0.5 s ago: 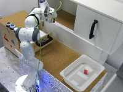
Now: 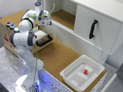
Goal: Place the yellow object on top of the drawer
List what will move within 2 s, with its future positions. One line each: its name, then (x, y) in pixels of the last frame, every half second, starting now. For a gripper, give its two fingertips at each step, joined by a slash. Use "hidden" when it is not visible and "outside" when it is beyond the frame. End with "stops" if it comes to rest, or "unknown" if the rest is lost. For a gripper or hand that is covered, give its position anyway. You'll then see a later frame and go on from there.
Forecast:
gripper: (45, 21)/(42, 21) (37, 21)/(34, 22) (31, 21)/(29, 21) (29, 20)/(27, 21) (30, 20)/(28, 21)

